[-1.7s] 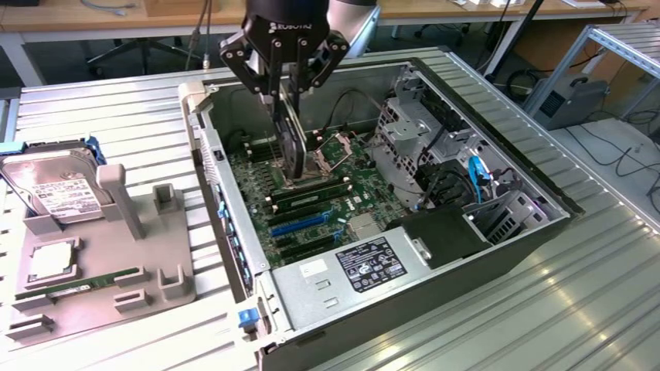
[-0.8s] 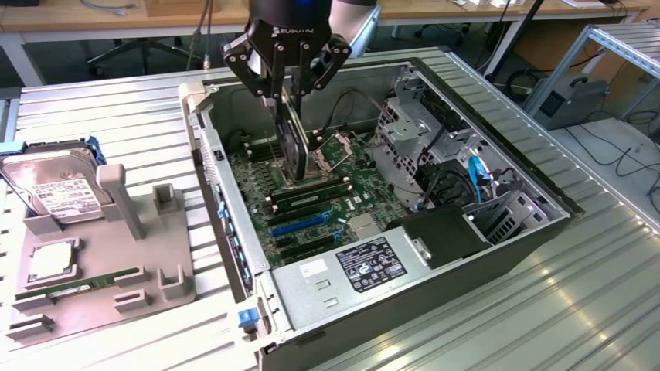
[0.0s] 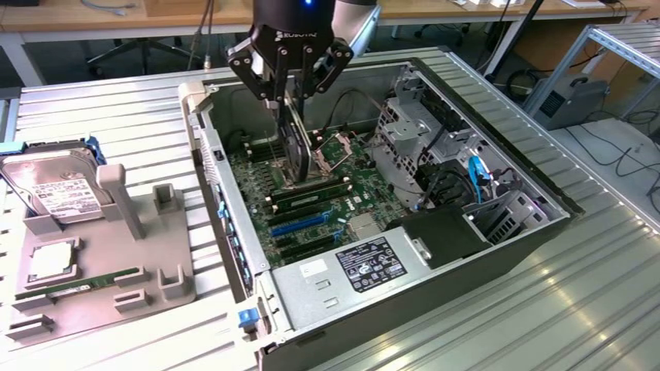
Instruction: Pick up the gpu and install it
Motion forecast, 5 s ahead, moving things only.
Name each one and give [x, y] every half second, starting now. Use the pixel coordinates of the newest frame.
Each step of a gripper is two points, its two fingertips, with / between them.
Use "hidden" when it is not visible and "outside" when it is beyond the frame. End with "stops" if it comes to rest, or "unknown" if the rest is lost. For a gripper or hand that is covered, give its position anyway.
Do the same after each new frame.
graphics card: [293, 137] [294, 138] [295, 138] [296, 139] [298, 141] [299, 142] [301, 143] [302, 145] [304, 146] stops
gripper: [295, 121]/[282, 123] [296, 122]/[283, 124] [297, 123]/[284, 125] [298, 124]/[285, 126] [300, 125]/[286, 127] [301, 127]/[288, 129] [302, 128]/[289, 130] [304, 130]/[291, 131] [306, 130]/[293, 132] stops

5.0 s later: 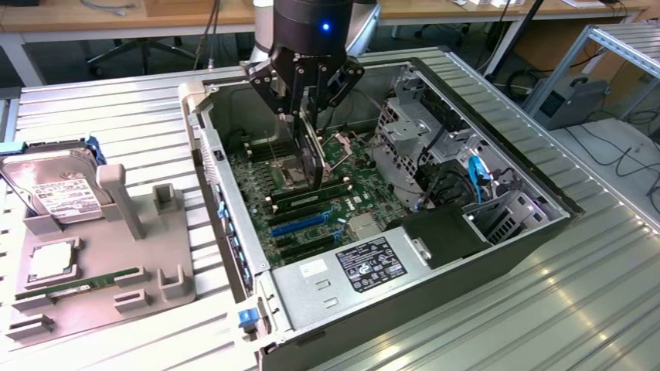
graphics card: [307, 147] [308, 148] [309, 149] [310, 150] [310, 150] [311, 151] [312, 151] [314, 151] [316, 151] stops
gripper: [308, 132]/[296, 134] [309, 134]/[296, 136] [309, 135]/[297, 137] [310, 136]/[297, 138] [310, 137]/[298, 139] [311, 138]/[299, 140] [312, 138]/[300, 140] [315, 138]/[303, 140] [317, 138]/[306, 140] stops

